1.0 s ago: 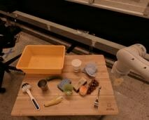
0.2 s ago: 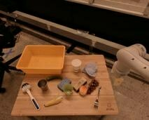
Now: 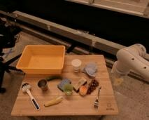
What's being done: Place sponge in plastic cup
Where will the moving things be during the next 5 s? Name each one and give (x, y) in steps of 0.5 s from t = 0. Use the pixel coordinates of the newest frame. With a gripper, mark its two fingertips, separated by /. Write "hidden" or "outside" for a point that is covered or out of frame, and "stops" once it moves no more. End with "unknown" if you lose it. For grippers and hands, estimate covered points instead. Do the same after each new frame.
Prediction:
robot's right gripper: (113, 84)/(110, 70) (113, 84)/(110, 70) (113, 84)/(110, 70) (107, 84)/(102, 70) (90, 84)/(83, 71) (82, 86)/(73, 73) (81, 86)/(73, 73) (76, 83)/(66, 72) (68, 80)/(57, 72) (65, 79)/(54, 72) (65, 79)/(54, 73)

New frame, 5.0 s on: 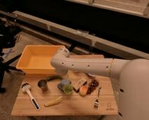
blue sponge: (64, 85) (64, 85) (64, 85) (64, 85) (64, 85) (63, 85) (63, 85) (61, 83) (60, 81) (66, 81) (67, 85)
robot's right gripper: (65, 79)/(54, 73) (66, 79)/(55, 75) (69, 79)/(58, 75) (71, 81)/(60, 78) (70, 83)/(60, 80) (67, 83)/(61, 82) (64, 81)/(63, 81) (61, 79)/(61, 79) (61, 77)/(60, 77) (66, 77)/(65, 77) (69, 81)/(65, 80)

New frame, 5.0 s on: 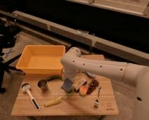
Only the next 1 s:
blue sponge: (67, 85) (68, 86) (69, 87)
robot's right gripper: (69, 81)/(65, 80) (74, 83)/(62, 80) (77, 84)/(61, 81)

